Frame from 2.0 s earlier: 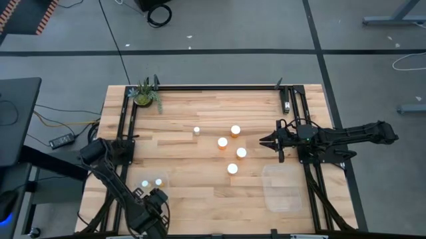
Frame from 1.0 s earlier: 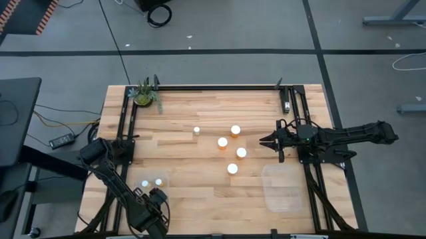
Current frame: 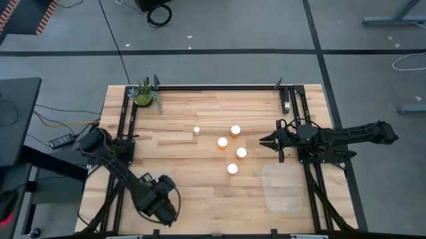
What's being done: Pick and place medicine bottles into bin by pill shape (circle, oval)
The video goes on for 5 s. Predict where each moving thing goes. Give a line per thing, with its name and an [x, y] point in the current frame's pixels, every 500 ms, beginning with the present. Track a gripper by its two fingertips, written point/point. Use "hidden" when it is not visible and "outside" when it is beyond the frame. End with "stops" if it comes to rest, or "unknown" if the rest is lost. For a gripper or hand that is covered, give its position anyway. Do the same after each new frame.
robot's left gripper: [156, 190]/[162, 198] [172, 179]/[176, 188] [187, 165]/[189, 174] [192, 148]/[193, 156] [190, 138]/[191, 145] [193, 130]/[196, 139] [198, 128]/[201, 136] [200, 127]/[202, 133] [199, 128]/[201, 132] [197, 128]/[199, 133] [200, 143]/[201, 148]

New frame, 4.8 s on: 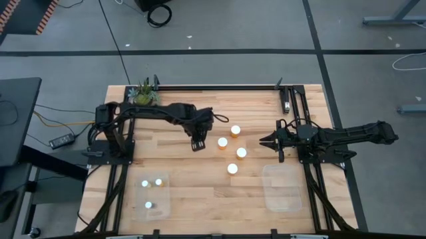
robot's left gripper: [201, 135]/[202, 140] [198, 153]/[199, 158] [190, 169]/[191, 174] [181, 183]/[183, 189] [176, 191]/[178, 196] [168, 188]/[170, 194] [164, 191]/[167, 196] [162, 194]/[166, 199] stops

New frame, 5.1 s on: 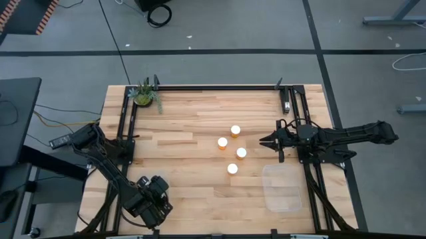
robot's left gripper: [160, 192]/[166, 199] [161, 183]/[167, 191] [181, 168]/[183, 175] [197, 164]/[196, 168] [200, 160]/[200, 160] [199, 150]/[199, 150] [191, 147]/[191, 147] [186, 148]/[186, 148] [181, 148]/[181, 148] [176, 147]/[176, 147] [171, 145]/[171, 146]

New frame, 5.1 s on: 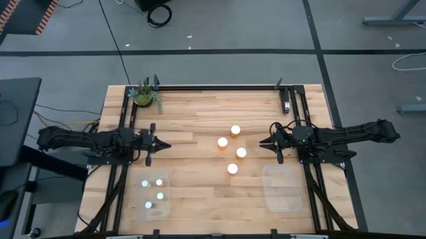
robot's right gripper: [259, 146]/[259, 143] [259, 145]/[259, 143] [259, 146]/[259, 143] [259, 145]/[259, 143] [258, 142]/[258, 139] [258, 135]/[258, 133] [252, 134]/[253, 132] [243, 130]/[244, 128] [237, 127]/[240, 123] [233, 131]/[238, 124] [230, 132]/[236, 123]

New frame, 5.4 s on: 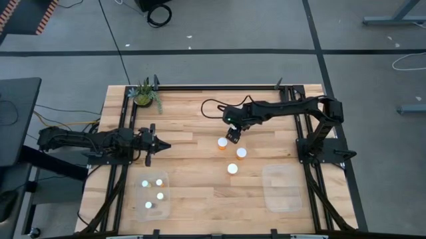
large orange pill bottle: [235, 131] [235, 131] [235, 131] [235, 131] [236, 131] [237, 137] [239, 147] [241, 155] hidden hidden hidden
robot's right gripper: [231, 133]/[237, 124] [231, 135]/[237, 124] [231, 138]/[237, 126] [232, 137]/[237, 127] [233, 136]/[237, 128] [235, 137]/[239, 129] [237, 142]/[240, 133] [242, 162]/[244, 152] [254, 173]/[257, 163] [267, 175]/[274, 167] [271, 176]/[279, 169]

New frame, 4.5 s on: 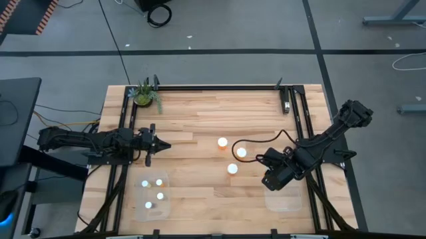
large orange pill bottle: hidden hidden [272, 172] hidden hidden hidden [282, 178] [282, 178] hidden hidden [282, 178]
robot's right gripper: [267, 175]/[274, 167] [271, 176]/[279, 169] [271, 175]/[279, 170] [271, 180]/[279, 174] [277, 182]/[286, 177] [278, 178]/[288, 174] [278, 179]/[287, 174] [276, 179]/[289, 173] [272, 174]/[284, 168] [255, 168]/[266, 159] [241, 157]/[250, 147]

